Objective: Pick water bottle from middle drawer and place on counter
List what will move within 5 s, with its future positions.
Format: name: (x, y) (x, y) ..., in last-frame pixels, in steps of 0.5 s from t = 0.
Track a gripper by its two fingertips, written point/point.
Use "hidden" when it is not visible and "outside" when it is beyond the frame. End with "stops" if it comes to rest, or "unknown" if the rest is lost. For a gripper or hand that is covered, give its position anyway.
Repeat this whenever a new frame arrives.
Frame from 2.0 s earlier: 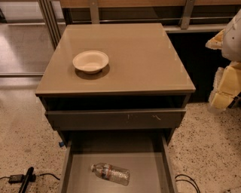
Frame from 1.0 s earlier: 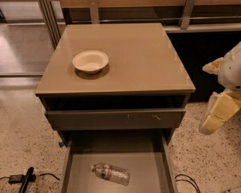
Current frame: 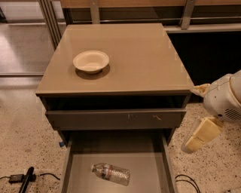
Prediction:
robot gripper with yellow fingers: (191, 90)/(185, 150) (176, 108)/(168, 163) (168, 127)/(156, 177) (165, 126)/(150, 174) (165, 126)/(148, 173) (154, 135)/(139, 182) (147, 145)/(132, 190) (142, 148)/(127, 191) (137, 152)/(121, 191) (134, 155)/(116, 191) (133, 157)/(114, 191)

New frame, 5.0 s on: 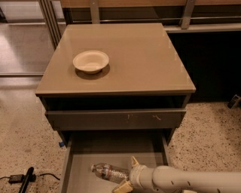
clear plastic water bottle: (111, 174) (111, 174) (111, 174) (111, 174) (110, 173) (115, 168) (124, 159) (134, 154) (141, 145) (145, 138) (144, 138)
robot gripper with yellow fingers: (133, 157)/(114, 191) (128, 158)/(109, 191) (123, 162)/(108, 186) (121, 165)/(110, 183) (119, 167)/(110, 181) (124, 162)/(116, 177) (132, 154)/(126, 168) (142, 150)/(137, 164) (149, 141)/(144, 155) (153, 133)/(148, 148) (153, 133)/(148, 148)

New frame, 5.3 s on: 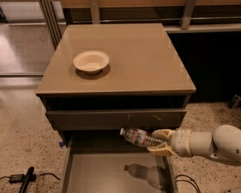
clear plastic water bottle: (144, 138) (149, 127) (156, 108) (153, 96) (149, 85) (138, 66) (134, 56) (136, 60) (139, 65) (140, 68) (139, 68)
robot gripper with yellow fingers: (152, 134)/(147, 149) (160, 121)/(155, 137) (166, 99)/(162, 119) (162, 86)/(158, 107) (158, 74)/(154, 95) (150, 57)/(144, 75) (146, 50)/(139, 66) (149, 52)/(142, 68) (152, 56)/(144, 72) (152, 59)/(144, 76) (152, 60)/(143, 76)

